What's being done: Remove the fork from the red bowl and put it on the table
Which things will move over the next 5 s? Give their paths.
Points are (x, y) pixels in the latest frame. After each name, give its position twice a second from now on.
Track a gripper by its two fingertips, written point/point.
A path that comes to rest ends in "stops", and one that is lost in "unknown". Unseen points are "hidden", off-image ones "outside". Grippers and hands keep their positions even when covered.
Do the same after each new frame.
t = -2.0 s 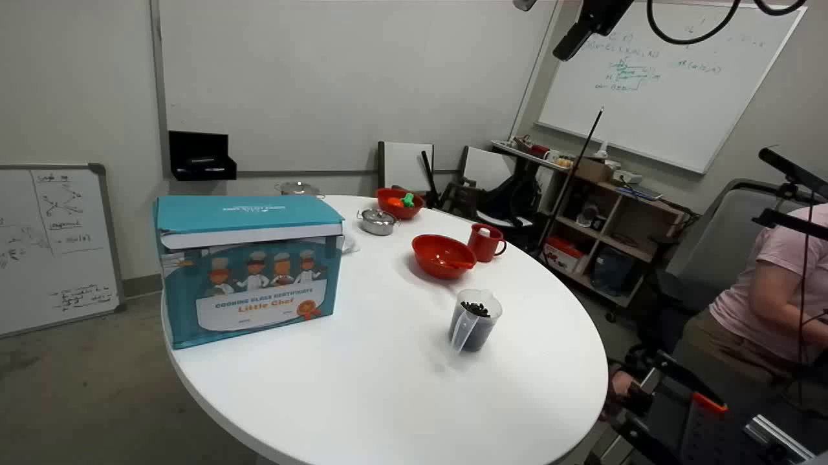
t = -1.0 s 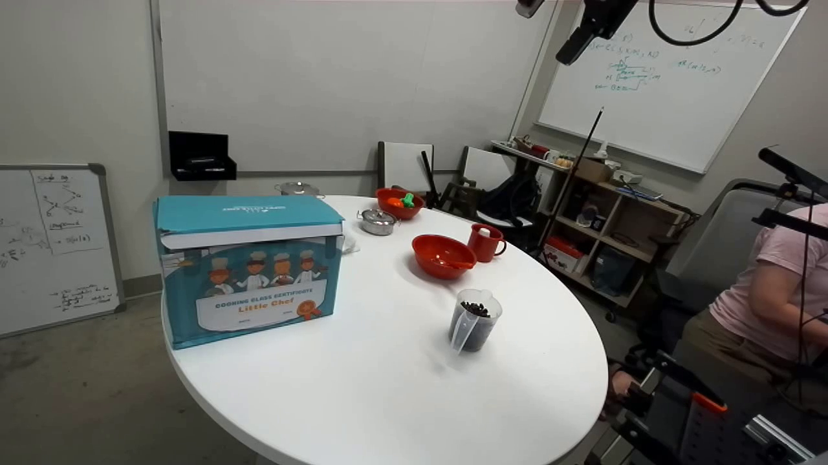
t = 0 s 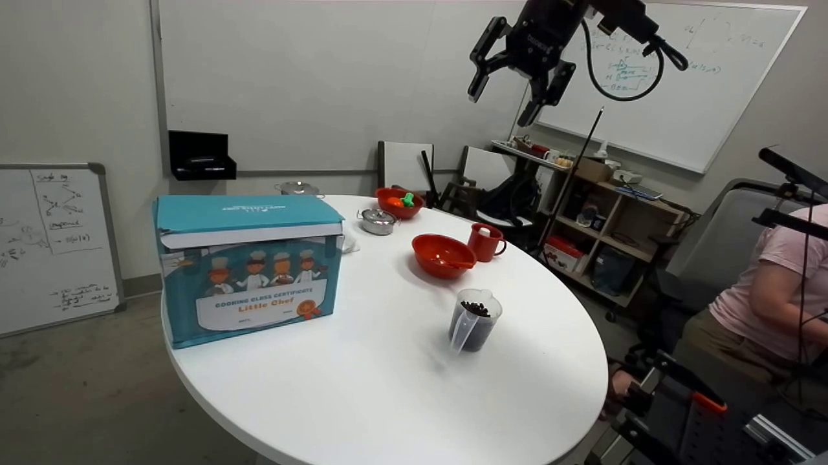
gripper: (519, 125)/(473, 103) (509, 136)/(462, 115) (508, 180)/(462, 165) (509, 202)/(466, 193) (510, 219)/(469, 216) (507, 222)/(465, 220) (495, 236)/(455, 236) (488, 246)/(451, 249) (483, 265)/(448, 270) (483, 285)/(463, 288) (479, 263)/(451, 266)

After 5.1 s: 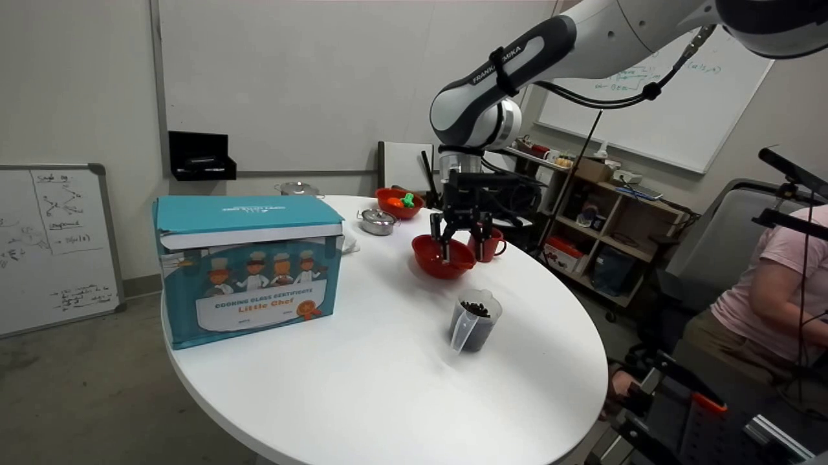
fork with red handle: (448, 261) (448, 261) (448, 261) (448, 261) (451, 252) (457, 238) (462, 224) (478, 210) (485, 217) (469, 210) (408, 193)
gripper: (479, 260)/(449, 263) (468, 260)/(456, 261) (476, 258)/(450, 261) (483, 259)/(447, 263) (475, 269)/(457, 271) (468, 266)/(460, 267) (477, 235)/(469, 235) (499, 218)/(490, 218) (504, 235)/(494, 235) (496, 228)/(487, 230) (422, 209)/(412, 213)

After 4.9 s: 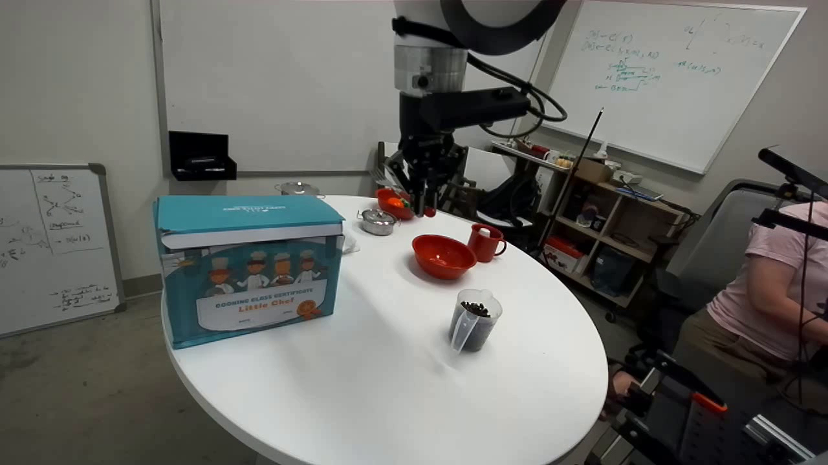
fork with red handle: (409, 192) (401, 200) (396, 211) (382, 224) (389, 240) (400, 258) (401, 271) (386, 269) (379, 273) stops
gripper: (429, 211)/(419, 214) (420, 219)/(411, 222) (416, 227)/(406, 227) (400, 239)/(391, 240) (407, 253)/(399, 254) (422, 270)/(414, 271) (422, 280)/(414, 282) (407, 281)/(399, 283) (403, 290)/(393, 293) (406, 278)/(376, 285) (412, 237)/(379, 243)

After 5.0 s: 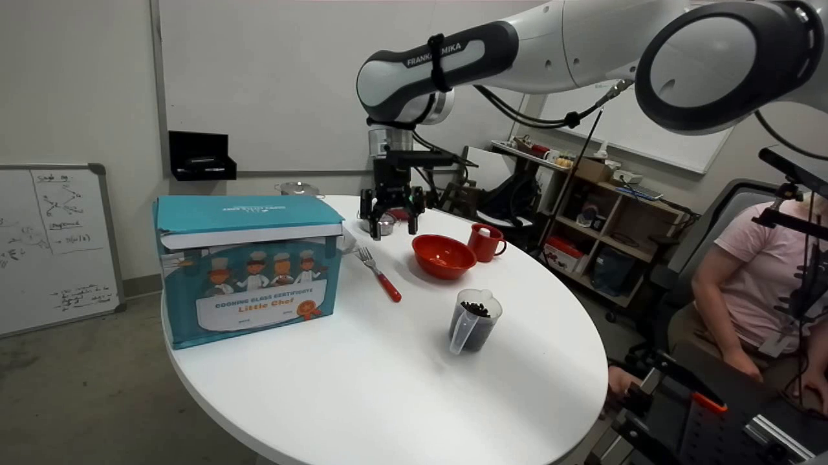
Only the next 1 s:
gripper: (412, 237)/(379, 243) (434, 201)/(405, 208) (450, 183)/(422, 184)

